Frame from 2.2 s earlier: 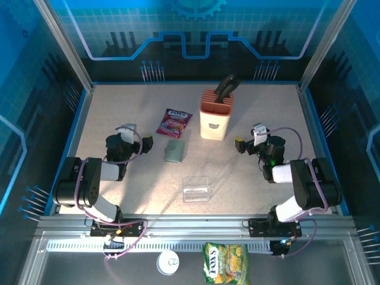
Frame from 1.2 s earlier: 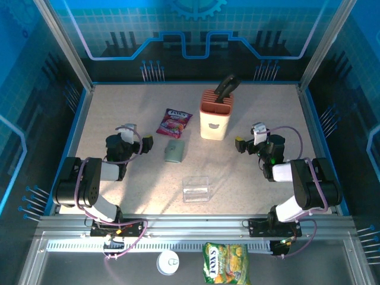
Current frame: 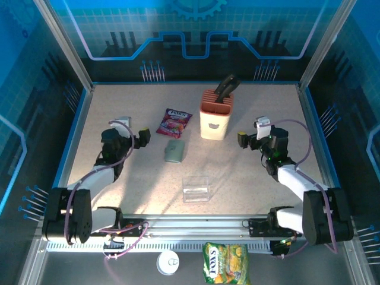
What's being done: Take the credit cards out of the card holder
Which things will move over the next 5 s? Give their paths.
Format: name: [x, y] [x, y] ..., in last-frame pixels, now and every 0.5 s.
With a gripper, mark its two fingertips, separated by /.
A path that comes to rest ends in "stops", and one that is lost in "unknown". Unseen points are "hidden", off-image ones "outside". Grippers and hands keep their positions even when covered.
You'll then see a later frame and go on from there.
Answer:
clear plastic box: [196, 189] [196, 189] [196, 189] [196, 189] [196, 189] [193, 188] [192, 188] [192, 189] [193, 187] [197, 176] [202, 162]
robot's left gripper: [127, 127]/[146, 129] [123, 126]/[142, 120] [124, 137]/[143, 130] [121, 136]/[141, 131] [120, 138]/[140, 134] stops
robot's right gripper: [241, 132]/[261, 126] [229, 139]/[246, 133] [223, 156]/[234, 154] [215, 183]/[221, 181] [210, 190]/[215, 188] [206, 188]/[210, 187] [205, 189]/[209, 188] [203, 189]/[207, 188] [203, 188]/[205, 187] [211, 175]/[211, 175] [214, 162]/[214, 162]

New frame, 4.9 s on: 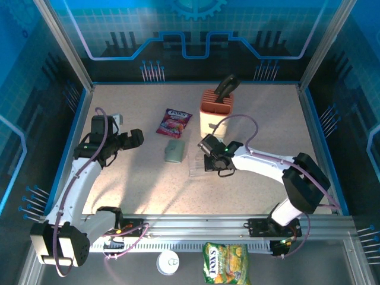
clear plastic box: [202, 164] [204, 154] stops
green card holder: [175, 151] [175, 151] [175, 151] [175, 151] [175, 151] [175, 151] [175, 151] [175, 151] [174, 151] [168, 166] [176, 183]
robot's left gripper: [119, 140]/[139, 136] [119, 140]/[140, 136] [119, 141]/[140, 136] [127, 143]/[147, 140] [156, 149]/[174, 147] [168, 147]/[187, 148] [166, 148]/[185, 150] [165, 151]/[183, 153] [165, 151]/[182, 153] [159, 164]/[175, 166] [164, 179]/[183, 183]
robot's right gripper: [213, 164]/[213, 164] [216, 156]/[216, 156] [214, 153]/[217, 153] [213, 146]/[219, 146] [216, 153]/[225, 153] [226, 160]/[237, 161] [227, 162]/[239, 163] [227, 163]/[239, 164] [227, 163]/[238, 164] [225, 164]/[236, 165] [223, 164]/[234, 165]

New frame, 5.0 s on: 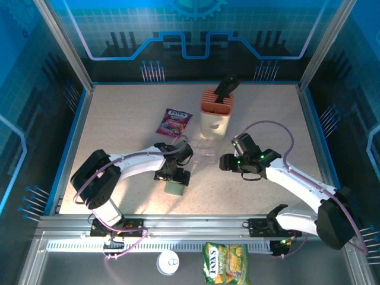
green card holder: [176, 183] [172, 185] [172, 185] [173, 179] [174, 172] [175, 165] [176, 164] [177, 163] [176, 165] [171, 171] [179, 182]
robot's left gripper: [164, 179]/[183, 183] [153, 184]/[174, 189] [154, 188]/[175, 192] [149, 191]/[171, 194] [138, 181]/[159, 180] [142, 169]/[163, 167] [153, 156]/[173, 152] [164, 164]/[183, 156] [163, 168]/[182, 161] [161, 171]/[177, 166] [170, 184]/[188, 182]

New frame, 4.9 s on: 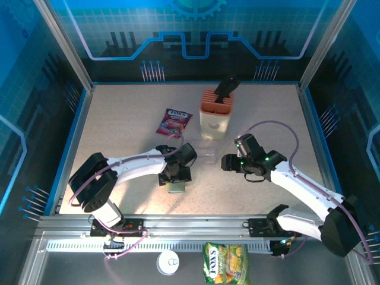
green card holder: [176, 180] [193, 187] [197, 188] stops
robot's left gripper: [167, 182]/[184, 179] [186, 187]/[204, 186] [188, 190]/[207, 187] [183, 187]/[200, 183] [181, 185]/[183, 184] [185, 183]/[185, 183] [185, 184]/[185, 184] [184, 185]/[184, 185] [190, 189]/[190, 189] [196, 191]/[196, 191] [195, 191]/[195, 191]
robot's right gripper: [225, 164]/[237, 165] [226, 165]/[238, 166] [226, 167]/[238, 168] [218, 177]/[229, 177] [204, 186]/[214, 184] [197, 186]/[206, 184] [197, 187]/[204, 186] [197, 189]/[204, 188] [198, 189]/[202, 189] [202, 189]/[202, 189] [204, 188]/[204, 188]

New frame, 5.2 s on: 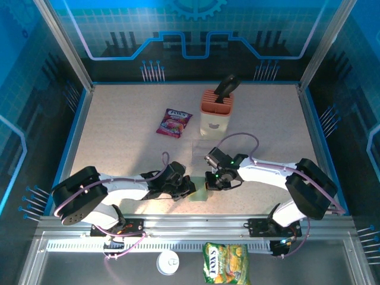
green card holder: [198, 189] [198, 189] [198, 189] [197, 188] [200, 186] [203, 181] [199, 177] [193, 177] [197, 179] [201, 180] [203, 181]
robot's left gripper: [195, 191]/[195, 191] [195, 191]/[195, 191] [194, 191]/[194, 191] [194, 190]/[194, 190] [190, 185]/[191, 185] [184, 177]/[186, 176] [181, 175]/[183, 174] [183, 178]/[183, 178] [183, 183]/[183, 183] [185, 185]/[185, 185] [186, 186]/[186, 186]
robot's right gripper: [209, 188]/[209, 188] [213, 188]/[217, 188] [207, 187]/[210, 187] [208, 188]/[210, 188] [212, 187]/[213, 187] [215, 180]/[215, 180] [203, 174]/[203, 174] [208, 174]/[208, 174] [219, 176]/[220, 176] [223, 176]/[223, 176] [225, 181]/[228, 180]

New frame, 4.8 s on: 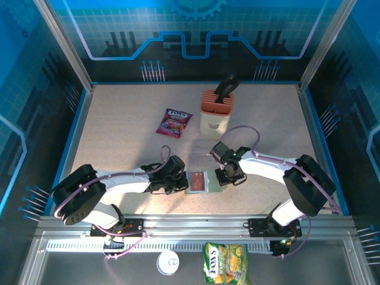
robot's left gripper: [186, 186]/[186, 186] [186, 186]/[186, 186] [186, 186]/[186, 186] [186, 186]/[186, 186] [185, 183]/[185, 183] [189, 179]/[189, 179] [191, 181]/[191, 181] stops
robot's right gripper: [225, 180]/[226, 180] [227, 179]/[233, 177] [231, 182]/[241, 180] [232, 184]/[243, 181] [220, 172]/[231, 170] [207, 176]/[213, 175] [213, 185]/[218, 185] [213, 188]/[218, 188] [210, 184]/[215, 184] [201, 181]/[206, 182] [198, 181]/[202, 182]

